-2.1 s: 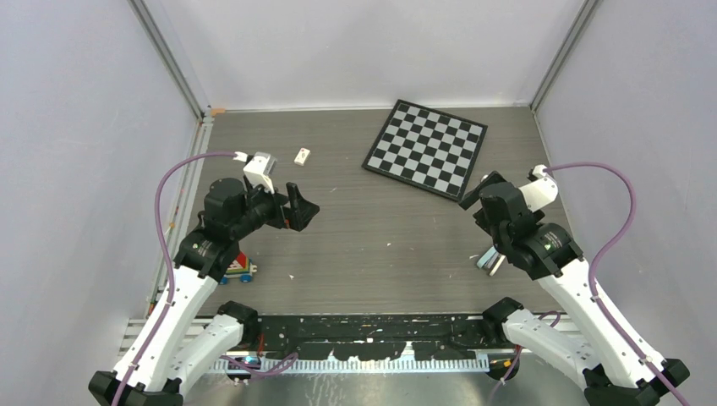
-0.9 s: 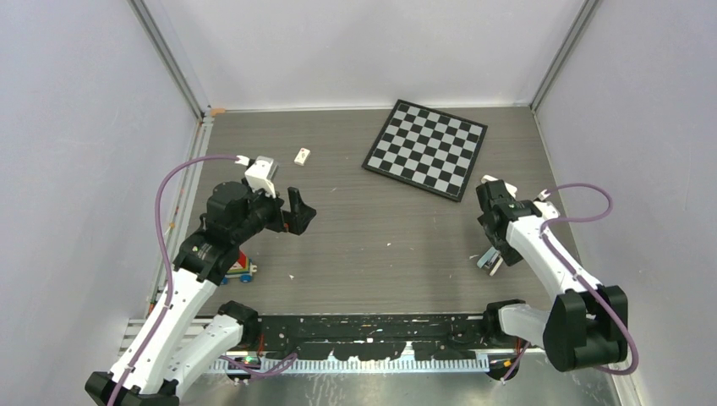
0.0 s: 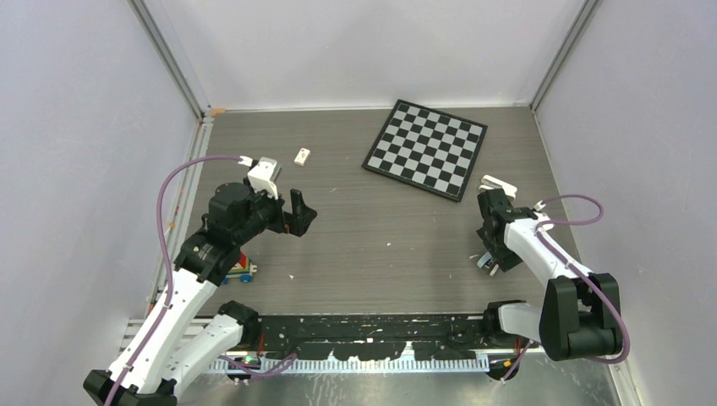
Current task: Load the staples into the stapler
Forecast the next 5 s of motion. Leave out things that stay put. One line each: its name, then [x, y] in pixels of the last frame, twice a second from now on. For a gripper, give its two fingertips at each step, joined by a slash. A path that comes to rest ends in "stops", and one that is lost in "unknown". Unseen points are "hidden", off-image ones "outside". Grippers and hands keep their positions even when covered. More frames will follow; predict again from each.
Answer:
light blue stapler: [492, 258] [491, 258] [483, 254] [438, 235] [382, 228] [359, 226] [356, 228] [354, 231] stops
robot's left gripper: [285, 201]/[316, 211] [286, 203]/[317, 213] [286, 205]/[316, 214] [291, 209]/[318, 215] [319, 212]/[338, 207] [340, 210]/[352, 201] [350, 215]/[356, 210] [345, 222]/[350, 219] stops
robot's right gripper: [491, 243]/[506, 266] [491, 242]/[507, 265] [486, 249]/[497, 262] [433, 234]/[446, 240] [379, 231]/[391, 231] [354, 231]/[367, 228] [353, 228]/[366, 225] [357, 233]/[384, 226] [365, 248]/[383, 241] [357, 255]/[371, 248] [354, 252]/[359, 249]

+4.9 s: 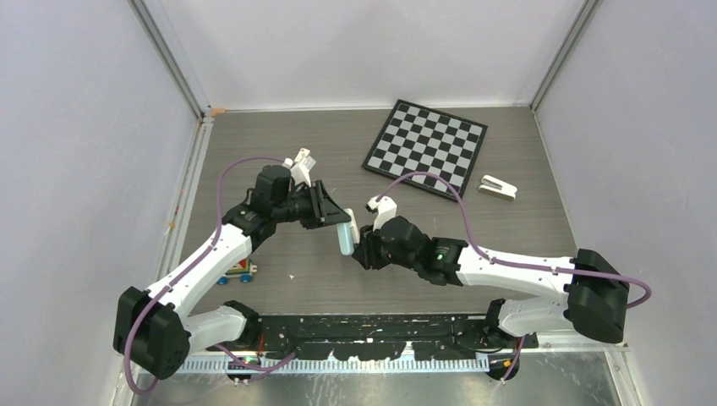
light blue stapler: [348, 232] [348, 222] [348, 226] [348, 229] [346, 229] [334, 238] [332, 233] [336, 222] [337, 215] [338, 216] [337, 225]
robot's left gripper: [343, 220]/[349, 218] [341, 226]/[354, 221] [347, 231]/[352, 228] [341, 243]/[347, 242] [337, 241]/[343, 241] [327, 249]/[334, 251] [330, 238]/[336, 238] [334, 231]/[338, 234] [334, 225]/[339, 227] [333, 230]/[339, 231] [330, 242]/[336, 243]
robot's right gripper: [354, 253]/[361, 249] [356, 242]/[357, 241] [359, 238]/[359, 238] [370, 243]/[371, 243] [372, 241]/[373, 241] [391, 237]/[391, 237] [344, 248]/[361, 236] [333, 258]/[344, 242] [345, 234]/[352, 228] [356, 226]/[363, 222] [360, 226]/[366, 222]

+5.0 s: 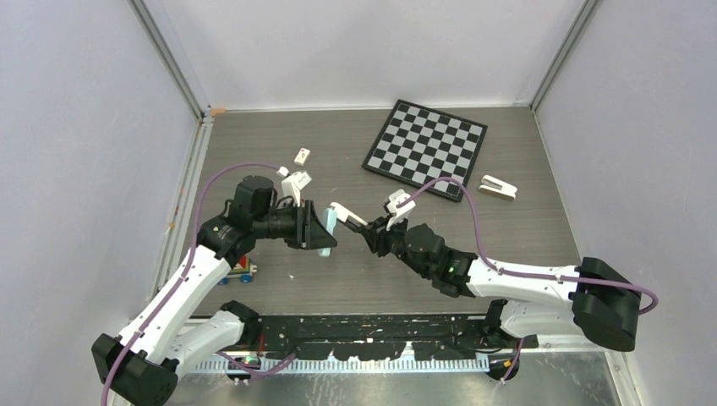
light blue stapler: [337, 224] [335, 234] [336, 239] [339, 241] [339, 240] [335, 237] [324, 236] [322, 230] [320, 224] [323, 218] [348, 203]
robot's left gripper: [330, 241]/[336, 243] [327, 252]/[333, 253] [327, 260]/[333, 262] [329, 259]/[334, 261] [328, 259]/[334, 261] [322, 250]/[329, 251] [321, 244]/[328, 243] [323, 238]/[330, 235] [320, 236]/[328, 232] [316, 236]/[331, 230] [312, 220]/[328, 229]
robot's right gripper: [360, 226]/[366, 222] [361, 225]/[367, 221] [366, 229]/[372, 224] [369, 227]/[374, 221] [369, 229]/[374, 224] [365, 239]/[372, 229] [347, 254]/[362, 232] [328, 248]/[344, 225] [323, 242]/[332, 229] [332, 227]/[333, 226] [365, 214]/[366, 214]

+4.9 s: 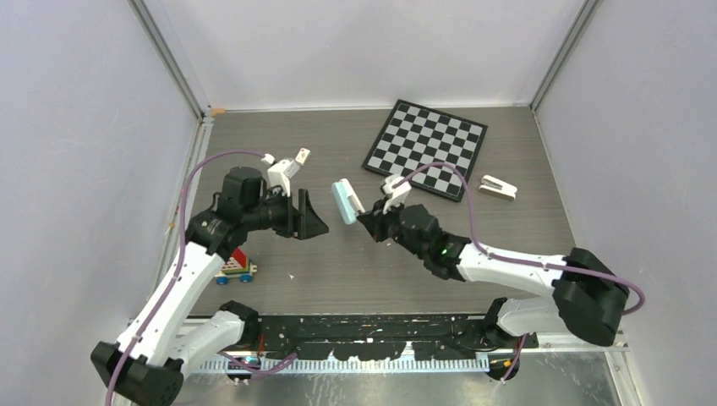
light blue stapler: [347, 201] [357, 217] [356, 231] [355, 236] [353, 240] [351, 238] [339, 229] [336, 220] [338, 213] [339, 206] [338, 206]
robot's left gripper: [312, 224]/[328, 228] [330, 208]/[335, 240] [349, 219]/[344, 250] [362, 227]/[354, 258] [365, 241]/[362, 250] [358, 235]/[357, 246] [341, 206]/[345, 214] [334, 198]/[338, 206] [329, 188]/[334, 193] [322, 179]/[328, 184] [324, 180]/[330, 184]
robot's right gripper: [360, 215]/[361, 214] [377, 229]/[378, 229] [372, 247]/[373, 247] [371, 251]/[372, 251] [369, 251]/[370, 251] [367, 248]/[368, 248] [360, 234]/[361, 234] [360, 233]/[360, 234] [365, 225]/[365, 226] [371, 218]/[370, 219] [371, 219]/[370, 220]

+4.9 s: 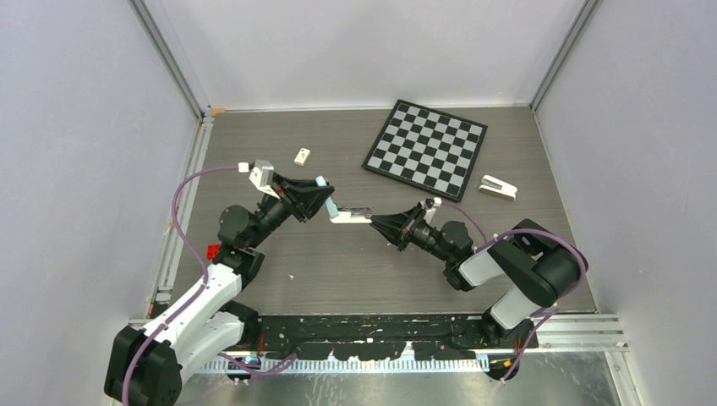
light blue stapler: [339, 206] [331, 200] [333, 215] [337, 235] [333, 236] [339, 225] [377, 203] [392, 194] stops
robot's left gripper: [323, 179]/[329, 183] [314, 176]/[321, 181] [321, 189]/[326, 197] [330, 207]/[333, 214] [330, 208]/[332, 216] [326, 199]/[332, 215] [285, 184]/[310, 200] [278, 196]/[308, 211] stops
robot's right gripper: [371, 219]/[370, 220] [372, 221]/[371, 226] [382, 212]/[388, 213] [366, 245]/[378, 228] [333, 256]/[343, 236] [333, 253]/[337, 243] [363, 209]/[373, 206] [386, 197]/[396, 197] [387, 201]/[397, 202] [388, 207]/[405, 208] [399, 182]/[430, 190]

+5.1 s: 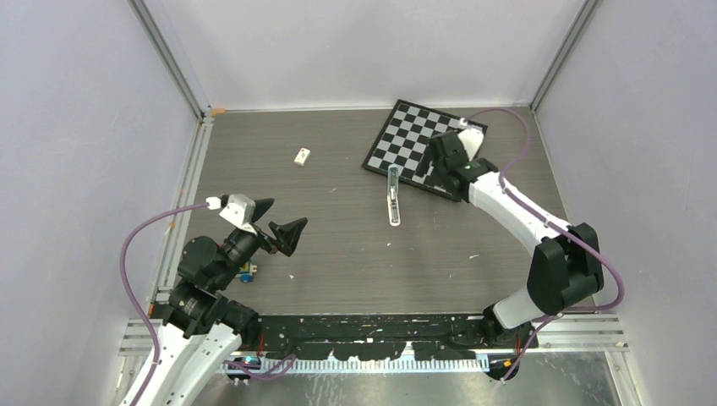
robot's left gripper: [275, 199]/[306, 216] [276, 201]/[307, 219] [276, 201]/[307, 220] [277, 201]/[308, 220] [278, 201]/[309, 220] [279, 202]/[310, 221] [278, 203]/[309, 222] [278, 202]/[309, 216] [290, 208]/[318, 220] [289, 208]/[318, 221] [279, 211]/[312, 220]
robot's right gripper: [427, 171]/[457, 185] [481, 167]/[512, 179] [491, 173]/[511, 171] [489, 184]/[508, 179] [490, 180]/[503, 177] [498, 176]/[500, 176] [498, 180]/[505, 180] [500, 182]/[500, 182] [489, 180]/[499, 181] [476, 187]/[501, 189] [480, 199]/[494, 199]

